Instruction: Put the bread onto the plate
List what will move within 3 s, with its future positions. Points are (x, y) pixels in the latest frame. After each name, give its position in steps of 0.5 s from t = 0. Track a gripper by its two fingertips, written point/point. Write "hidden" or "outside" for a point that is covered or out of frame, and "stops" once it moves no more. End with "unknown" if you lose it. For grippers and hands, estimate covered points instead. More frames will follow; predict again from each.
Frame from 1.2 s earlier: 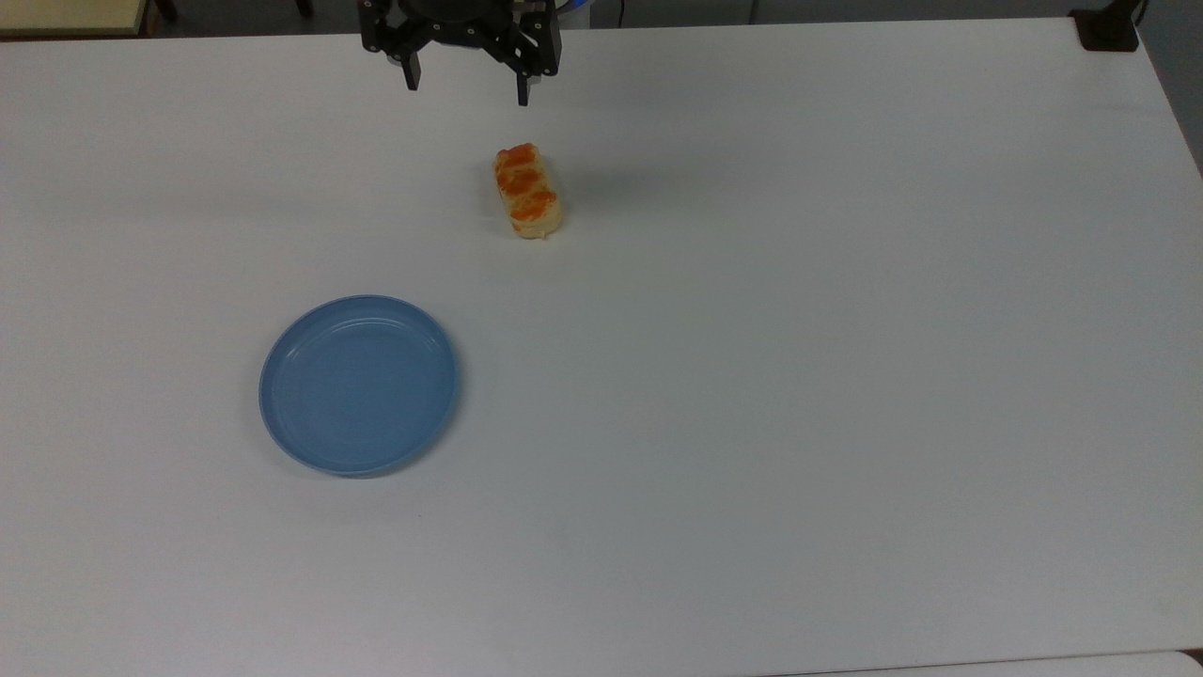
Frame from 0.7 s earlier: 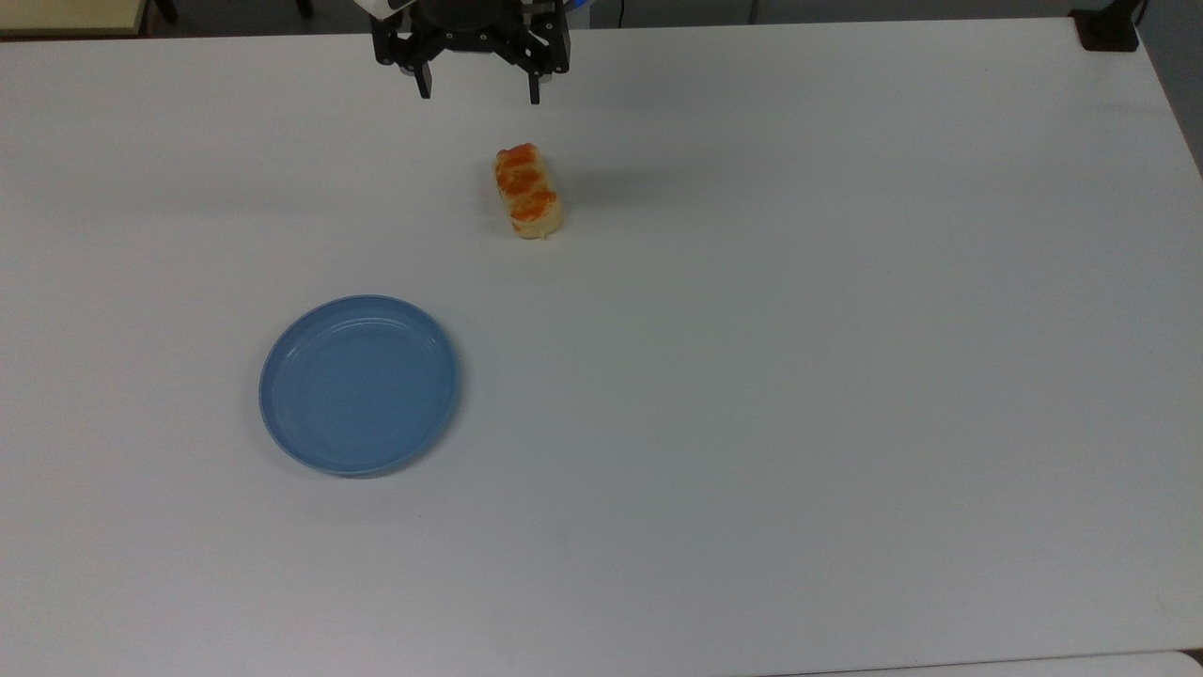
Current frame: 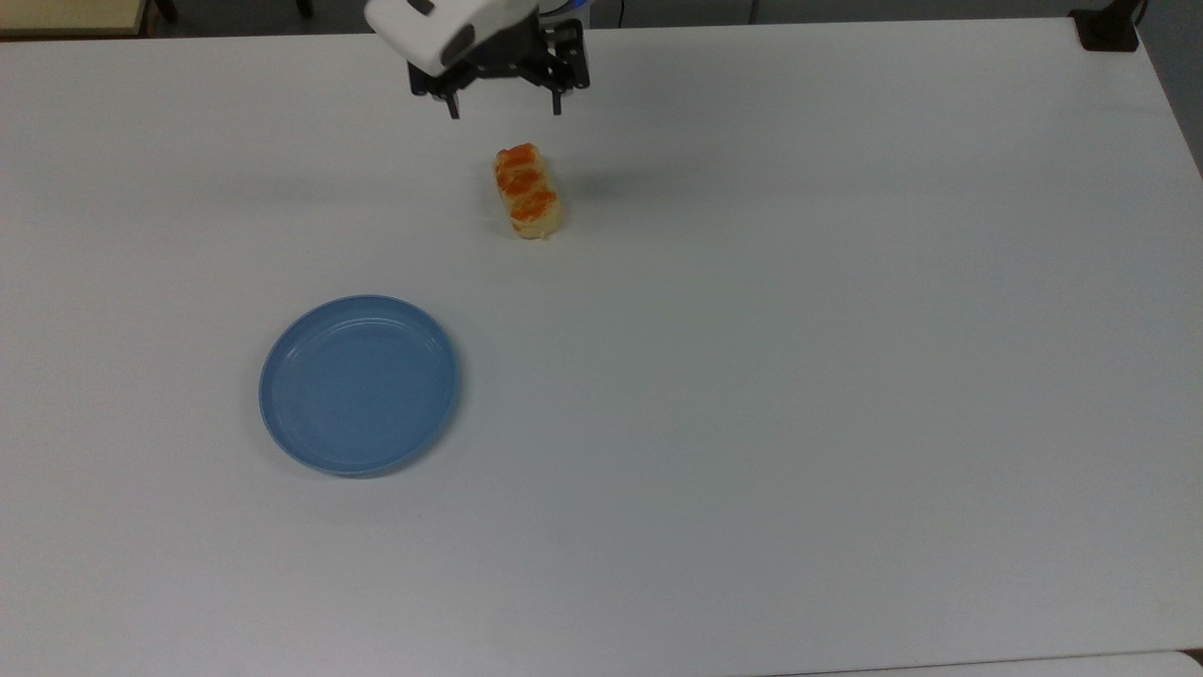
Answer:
toasted bread: (528, 192) (528, 192) (526, 194) (487, 225) (352, 303) (342, 387) (336, 402)
gripper: (459, 108)/(552, 104) (495, 174)/(571, 164) (497, 198)/(557, 189) (472, 228)/(492, 228) (340, 304)/(363, 307) (326, 390)/(362, 398) (292, 346)/(384, 367)

